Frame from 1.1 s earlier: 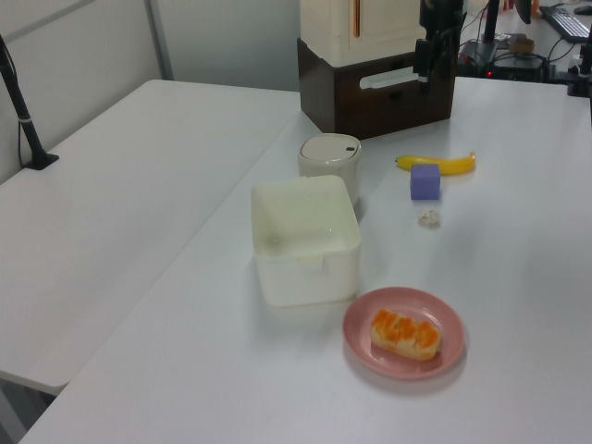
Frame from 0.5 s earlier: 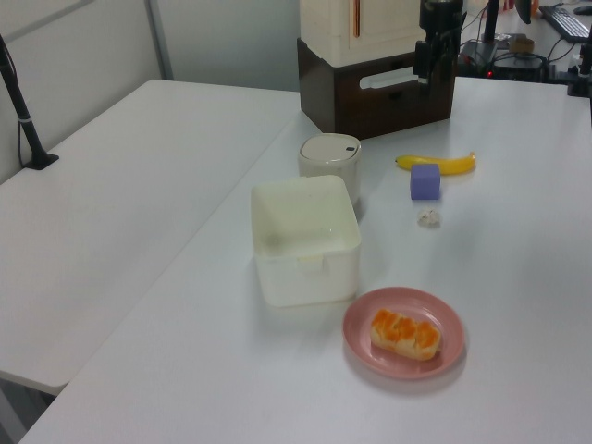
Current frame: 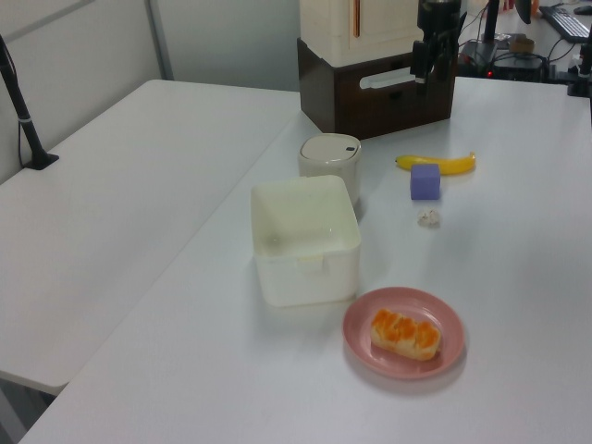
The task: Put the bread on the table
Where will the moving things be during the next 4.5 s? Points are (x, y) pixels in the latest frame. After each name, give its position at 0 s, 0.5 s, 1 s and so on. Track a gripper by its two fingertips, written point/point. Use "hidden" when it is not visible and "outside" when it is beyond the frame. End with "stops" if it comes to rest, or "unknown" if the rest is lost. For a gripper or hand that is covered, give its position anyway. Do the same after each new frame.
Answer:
bread with orange topping: (405, 335) (405, 335) (405, 335) (405, 335) (405, 335) (404, 331) (399, 293) (410, 222) (420, 213) (421, 220)
crumpled white paper ball: (428, 218) (428, 218) (428, 218) (428, 218) (428, 218) (428, 218) (428, 218) (428, 214) (426, 203) (426, 203)
gripper: (442, 80)/(422, 95) (438, 86)/(420, 101) (416, 134)/(403, 155) (414, 209)/(399, 239) (412, 287)/(397, 325) (410, 318)/(401, 344) (400, 294)/(398, 298) (410, 204)/(406, 218) (416, 172)/(407, 196) (423, 110)/(413, 129)

